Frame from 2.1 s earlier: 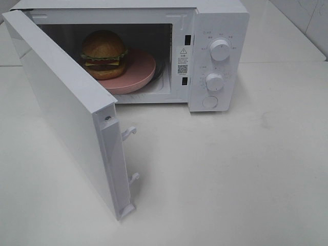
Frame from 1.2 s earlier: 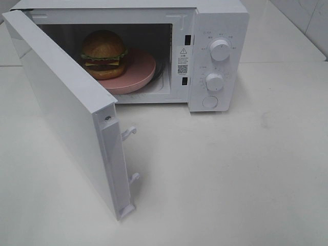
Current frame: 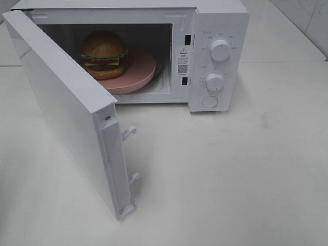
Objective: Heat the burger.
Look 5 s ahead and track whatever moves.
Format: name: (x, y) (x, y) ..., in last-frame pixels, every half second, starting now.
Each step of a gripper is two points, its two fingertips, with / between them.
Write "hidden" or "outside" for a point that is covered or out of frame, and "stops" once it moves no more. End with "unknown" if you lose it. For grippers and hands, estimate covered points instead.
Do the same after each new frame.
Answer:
white microwave door: (69, 108) (69, 108) (69, 108) (69, 108) (91, 93) (100, 82) (105, 73) (108, 66) (109, 63) stops
left gripper: outside outside (1, 98)/(7, 122) (32, 94)/(38, 118) (70, 85)/(79, 108) (100, 74)/(114, 94) (130, 62)/(148, 79) (156, 53)/(178, 68) (170, 55)/(193, 69) (165, 85)/(179, 106) (155, 123)/(158, 152)

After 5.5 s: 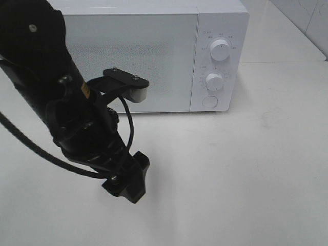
left gripper: (145, 160)/(136, 199) (88, 124)/(80, 166) (43, 98)/(39, 143) outside outside outside outside outside outside outside outside

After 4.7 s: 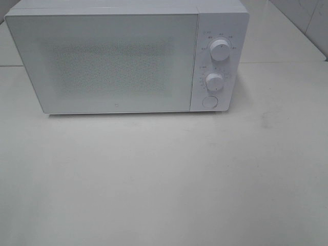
right gripper: outside outside outside outside outside outside (310, 64)/(327, 59) (289, 72)/(316, 67) (253, 85)/(297, 79) (235, 105)/(281, 100) (230, 111)/(276, 106)

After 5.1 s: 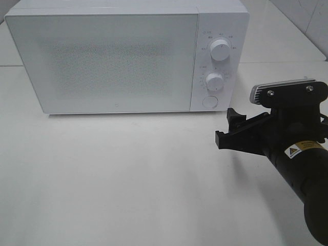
right gripper: (230, 111)/(276, 107) (227, 109)/(273, 105) (208, 96)/(250, 93) (197, 86)/(235, 83) (198, 81)/(232, 79) (198, 81)/(230, 79) (204, 80)/(225, 80) (206, 79)/(223, 82) (206, 77)/(222, 85) (207, 76)/(221, 87) (212, 73)/(214, 90)

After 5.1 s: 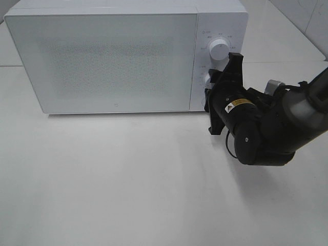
right gripper: (213, 72)/(213, 91) (213, 72)/(213, 91) (213, 72)/(213, 91) (213, 72)/(213, 91) (204, 81)/(211, 104) (195, 89)/(209, 117) (200, 113)/(212, 119) (207, 141)/(216, 119) outside outside outside

